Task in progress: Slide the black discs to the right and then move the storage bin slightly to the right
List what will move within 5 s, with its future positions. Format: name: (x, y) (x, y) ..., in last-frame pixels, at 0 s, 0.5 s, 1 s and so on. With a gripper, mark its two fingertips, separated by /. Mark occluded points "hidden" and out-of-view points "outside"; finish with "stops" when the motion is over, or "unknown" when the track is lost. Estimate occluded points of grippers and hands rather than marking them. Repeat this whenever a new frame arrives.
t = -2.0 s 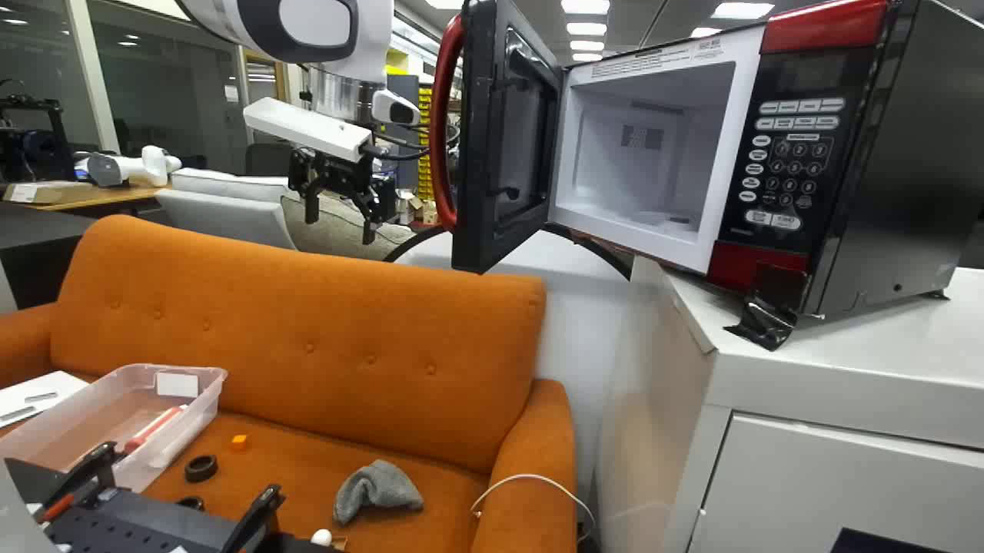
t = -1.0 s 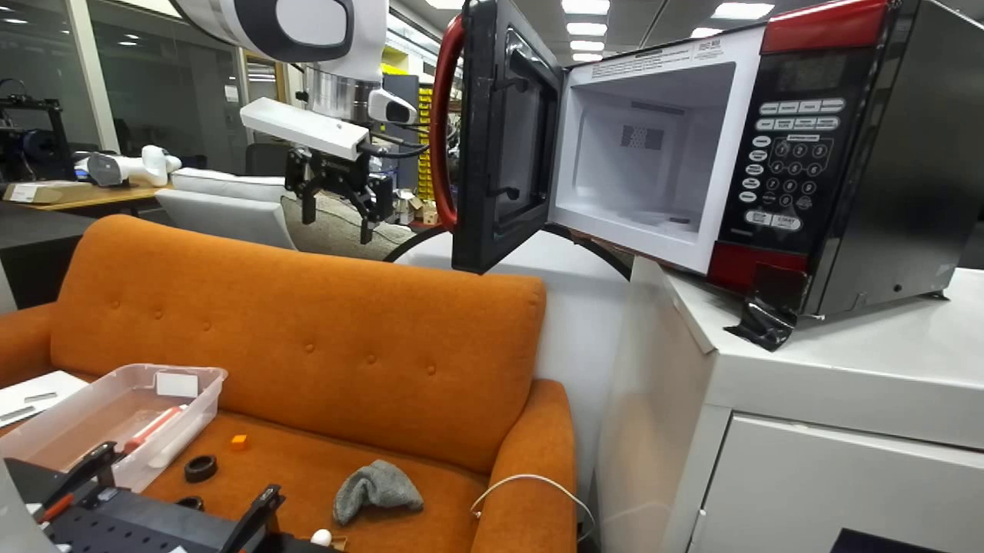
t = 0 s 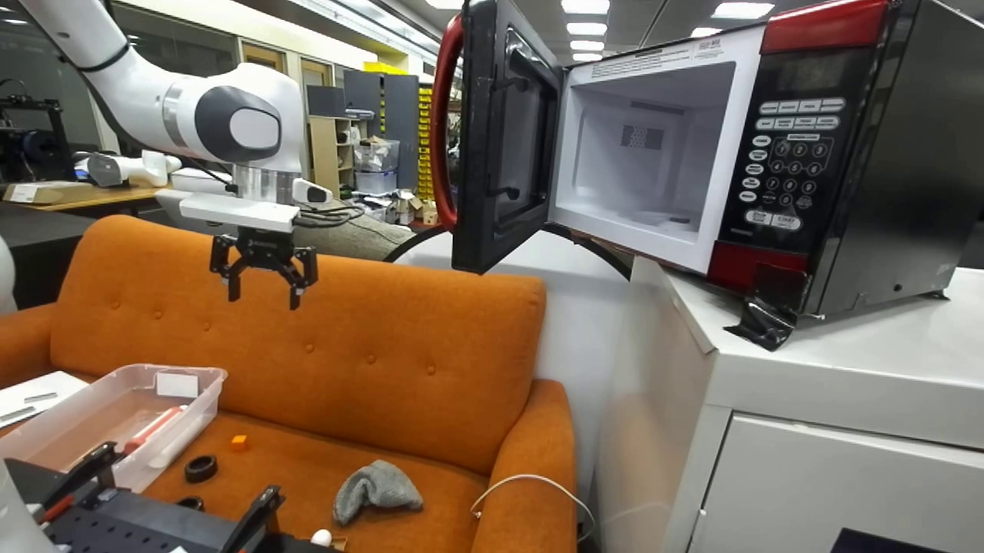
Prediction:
gripper: (296, 306)/(240, 300) (295, 305)/(239, 298) (266, 334)/(211, 328) (260, 361)/(208, 357) (261, 358)/(209, 354) (261, 361)/(211, 357) (253, 393)/(206, 392) (254, 396)/(208, 394) (250, 407)/(204, 405) (248, 431)/(205, 429) (253, 439)/(211, 438)

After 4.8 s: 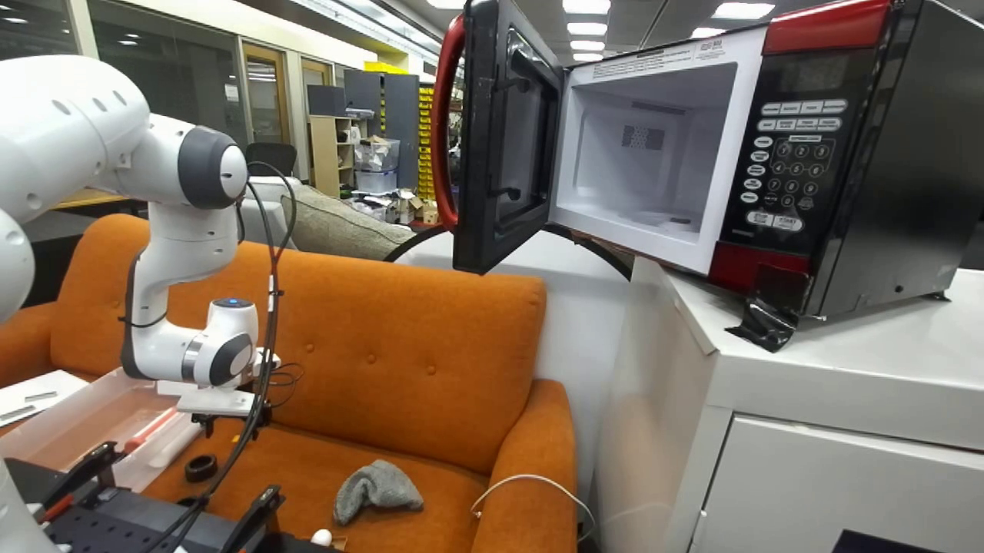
black disc: (201, 469) (201, 469) (201, 469) (201, 469) (203, 469) (214, 470) (244, 470) (287, 470) (313, 471) (325, 474) (327, 475)
gripper: (255, 436)/(212, 435) (249, 447)/(206, 447) (236, 456)/(192, 458) (243, 459)/(200, 460) (248, 466)/(206, 468) (245, 468)/(221, 469) (257, 470)/(251, 470) (299, 468)/(293, 468) (333, 465)/(328, 464) (331, 470)/(314, 467) (327, 447)/(297, 440)

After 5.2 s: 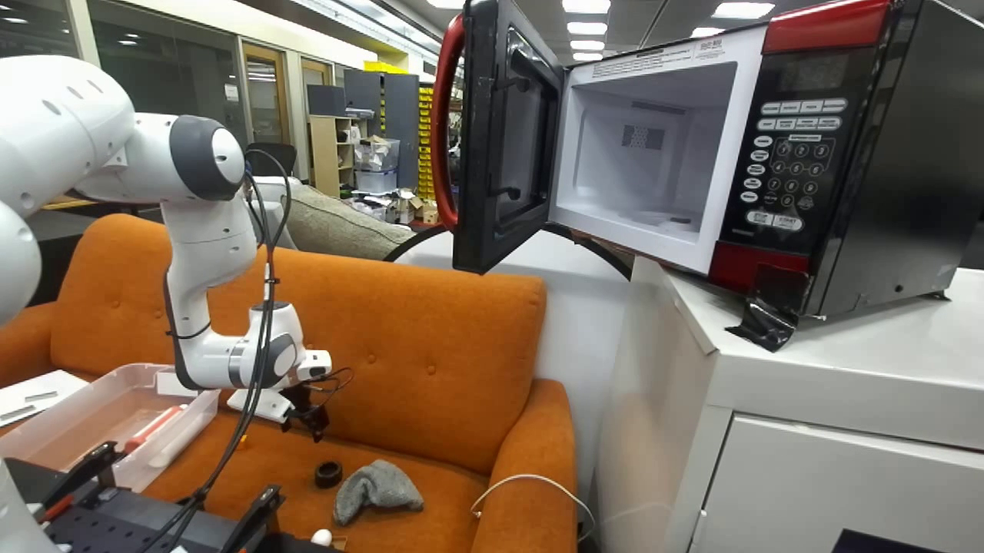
black disc: (189, 507) (189, 507) (189, 507) (189, 507) (189, 507) (189, 507) (189, 507) (191, 507) (196, 508) (201, 508) (218, 508)
gripper: (318, 438)/(288, 430) (280, 447)/(247, 438) (240, 472)/(201, 466) (216, 490)/(175, 484) (220, 498)/(178, 492) (214, 511)/(171, 504) (214, 515)/(171, 508) (225, 513)/(183, 507) (220, 518)/(192, 514) (208, 517)/(201, 516) (222, 513)/(216, 512)

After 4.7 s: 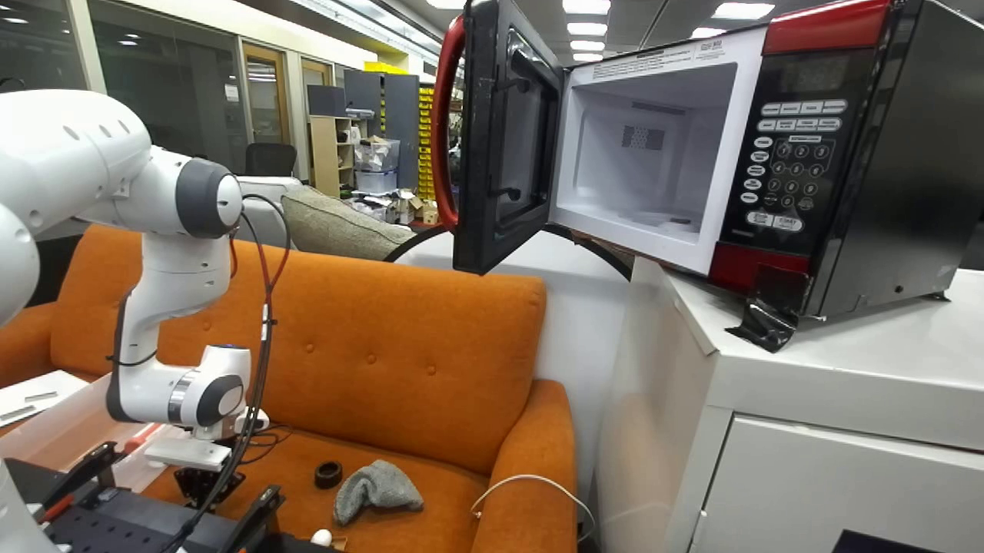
black disc: (203, 508) (232, 507) (248, 507) (263, 507) (277, 507) stops
gripper: (210, 516)/(203, 515) (245, 508)/(239, 507) (281, 506)/(275, 505) (286, 513)/(276, 509) (296, 484)/(274, 471) (267, 444)/(237, 430) (214, 419)/(173, 410) (165, 429)/(116, 422) (163, 440)/(112, 434) (163, 446)/(116, 440) (162, 451)/(140, 448)

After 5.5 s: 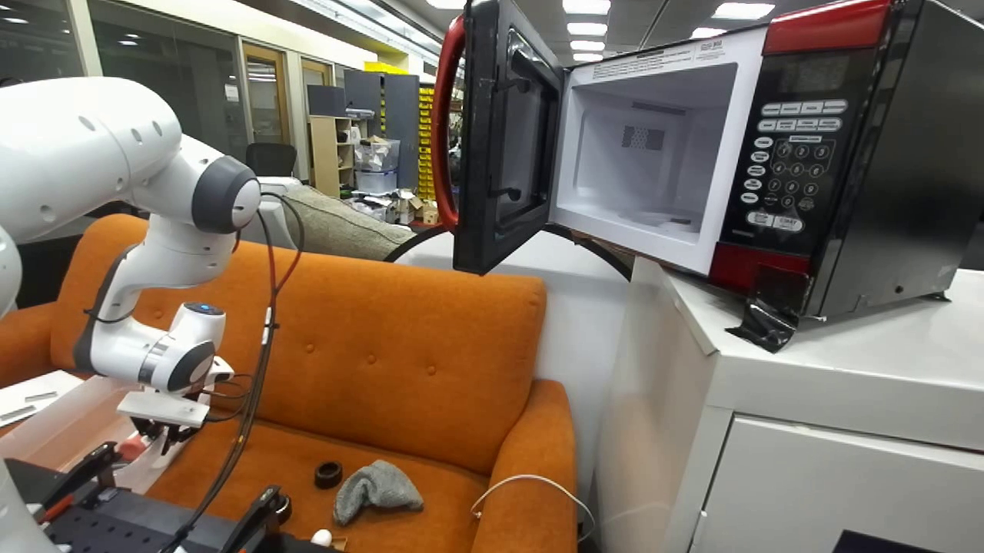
clear plastic storage bin: (108, 433) (127, 441) (147, 448) (160, 453) (161, 452) (161, 452) (156, 448) (152, 445) stops
gripper: (165, 450)/(157, 449) (203, 453)/(196, 452) (224, 459)/(217, 458) (222, 462)/(213, 461) (221, 455)/(188, 450) (222, 453)/(178, 446) (203, 460)/(159, 448) (199, 459)/(156, 445) (207, 457)/(164, 444) (247, 440)/(209, 426) (257, 413)/(221, 399)

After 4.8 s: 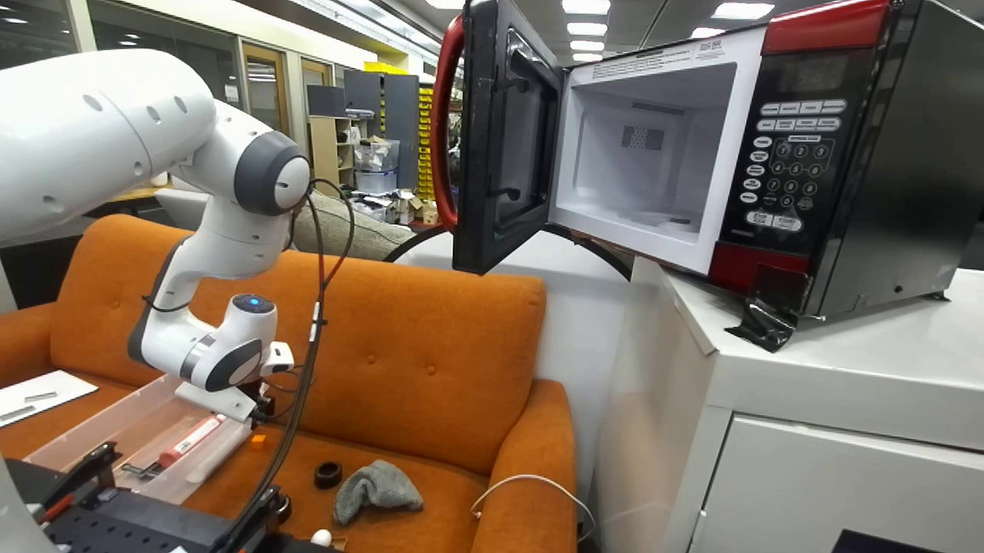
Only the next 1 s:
gripper: (254, 425)/(217, 411) (264, 398)/(228, 383) (266, 391)/(231, 375)

